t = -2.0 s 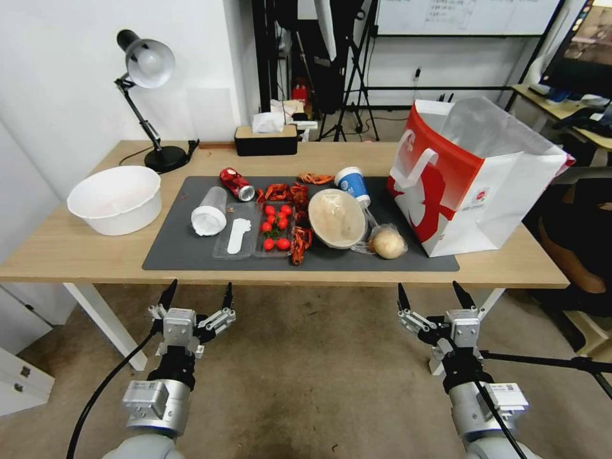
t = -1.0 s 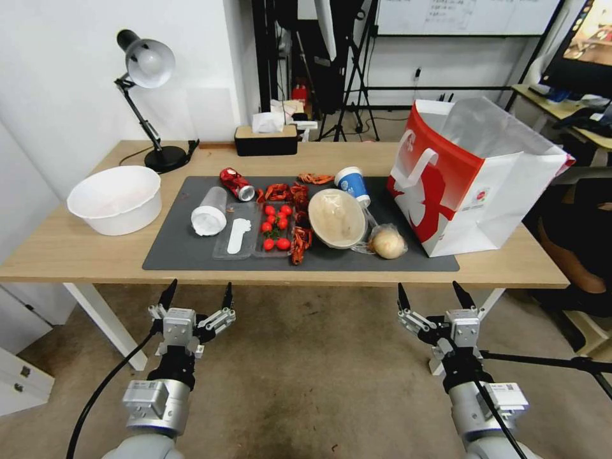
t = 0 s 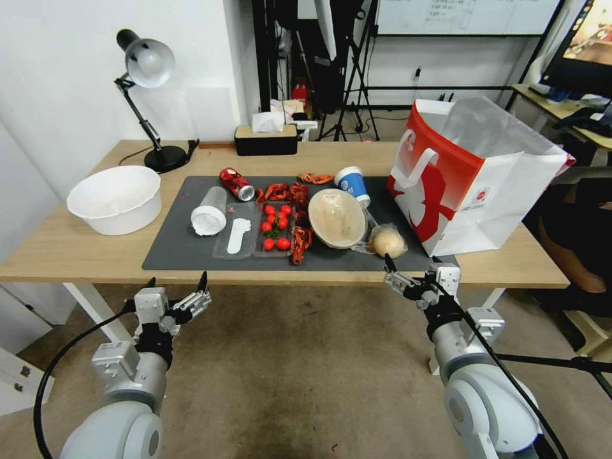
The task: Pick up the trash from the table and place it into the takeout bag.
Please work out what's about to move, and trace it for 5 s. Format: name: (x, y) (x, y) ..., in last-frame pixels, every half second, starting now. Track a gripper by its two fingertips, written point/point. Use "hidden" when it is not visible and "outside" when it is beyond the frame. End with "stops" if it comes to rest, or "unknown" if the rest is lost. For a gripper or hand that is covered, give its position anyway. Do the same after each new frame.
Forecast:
bun in clear plastic wrap: (387, 242) (387, 242) (387, 241) (387, 239) (386, 228) (400, 191) (454, 132) (495, 118) (483, 143) hidden hidden
robot's right gripper: (434, 254)/(389, 252) (420, 246)/(379, 241) (416, 242)/(376, 238) (404, 241)/(381, 238) (393, 241)/(389, 241) (391, 212)/(388, 212) (480, 107)/(477, 106) (504, 123)/(500, 122) (512, 135)/(484, 125) (519, 106)/(477, 87) (459, 126)/(415, 129)

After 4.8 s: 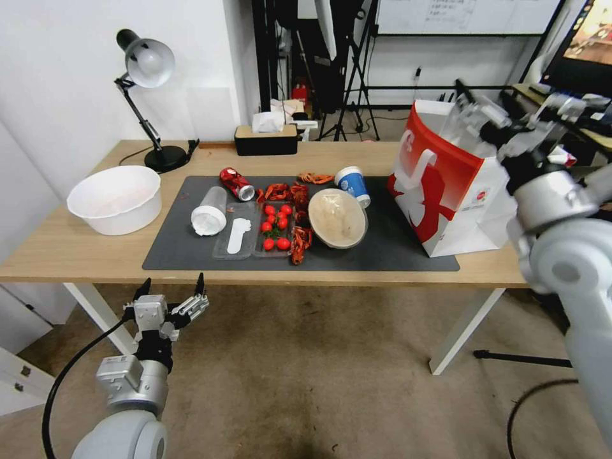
beige oval paper bowl: (337, 219) (337, 219) (337, 219) (337, 219) (337, 219) (337, 219) (330, 220) (340, 198) (385, 123) (498, 72) hidden
robot's right gripper: (499, 92)/(456, 81) (439, 179)/(390, 191) (432, 265)/(384, 270) (423, 268)/(378, 269) (380, 248)/(346, 240) (359, 240)/(335, 229) (354, 238)/(344, 234) (359, 226)/(358, 226) (432, 128)/(432, 128) (532, 89)/(531, 89) (535, 121)/(524, 118)

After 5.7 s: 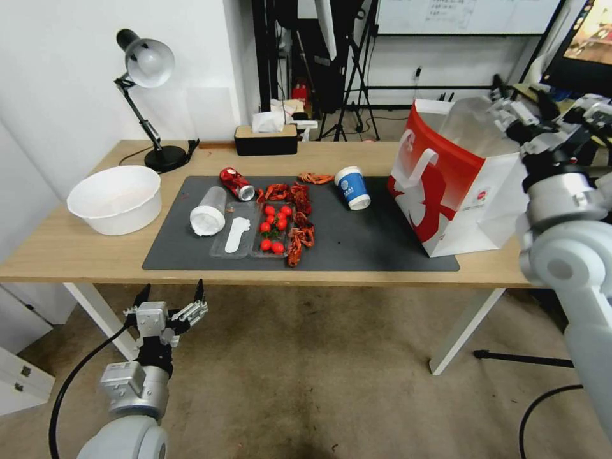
robot's right gripper: (540, 91)/(498, 75) (453, 147)/(408, 155) (446, 235)/(396, 244) (438, 283)/(392, 285) (433, 263)/(388, 261) (410, 220)/(372, 216) (382, 189)/(349, 183) (376, 182)/(343, 176) (371, 187)/(339, 182) (366, 191)/(342, 187) (359, 192)/(347, 190)

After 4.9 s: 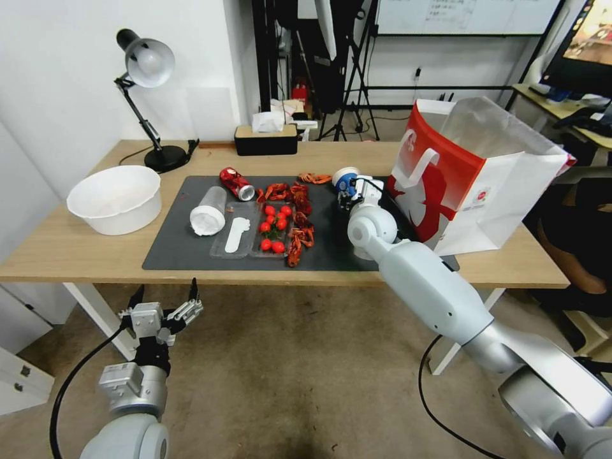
blue paper coffee cup: (349, 186) (377, 142) (404, 97) (430, 69) (450, 110) (462, 135) hidden hidden hidden hidden hidden
robot's left gripper: (146, 285)/(195, 278) (147, 286)/(196, 280) (147, 286)/(196, 280) (150, 286)/(198, 280) (151, 286)/(200, 281) (151, 286)/(200, 281) (151, 286)/(201, 281) (151, 286)/(201, 282) (151, 286)/(200, 282) (151, 285)/(200, 281) (155, 271)/(203, 270)
robot's right gripper: (361, 191)/(345, 189) (353, 194)/(351, 194) (342, 160)/(342, 160) (466, 70)/(465, 70) (493, 104)/(488, 103) (510, 107)/(480, 103) (513, 67)/(464, 55) (445, 113)/(396, 127) (430, 225)/(382, 238) (434, 273)/(387, 278) (433, 274)/(387, 279)

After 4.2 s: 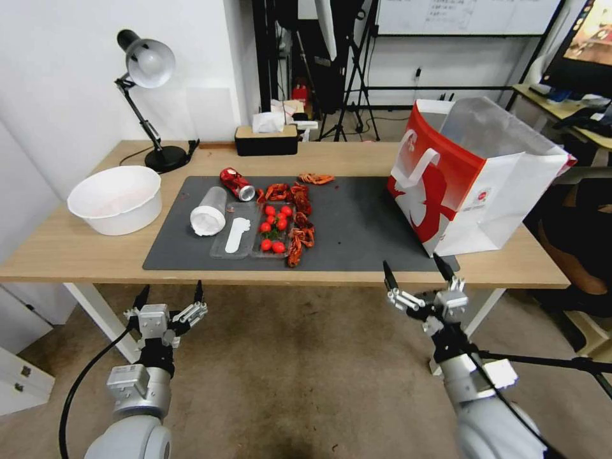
clear plastic cup with white lid: (209, 211) (209, 211) (209, 211) (209, 211) (209, 211) (209, 211) (209, 211) (208, 209) (224, 176) (294, 129) (368, 107)
robot's left gripper: (151, 285)/(200, 281) (151, 284)/(200, 281) (171, 259)/(216, 261) (183, 223)/(224, 229) (193, 217)/(232, 224) (190, 213)/(227, 221) (193, 209)/(229, 217) (197, 208)/(223, 214) (213, 172)/(241, 182) (280, 126)/(306, 141) (352, 104)/(378, 121)
robot's right gripper: (434, 255)/(387, 264) (433, 275)/(387, 280) (433, 272)/(386, 276) (434, 271)/(387, 274) (439, 271)/(391, 273) (440, 270)/(392, 272) (441, 270)/(393, 272) (441, 269)/(393, 271) (441, 269)/(393, 270) (444, 267)/(396, 268) (446, 263)/(397, 265)

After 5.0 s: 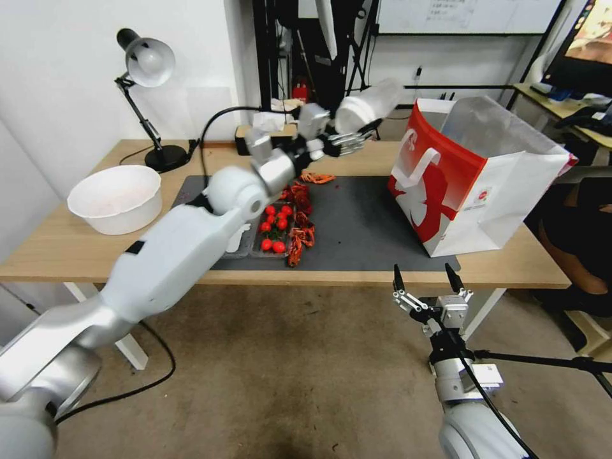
clear plastic cup with white lid: (368, 107) (419, 107) (469, 106) hidden hidden hidden hidden hidden hidden hidden hidden
robot's left gripper: (352, 104)/(378, 121) (422, 96)/(450, 116) (445, 98)/(472, 118) (466, 107)/(499, 130) (446, 79)/(488, 102) (362, 58)/(404, 71) (264, 104)/(302, 114) (194, 156)/(235, 166) (143, 198)/(189, 203) (125, 249)/(173, 252) (125, 263)/(173, 264)

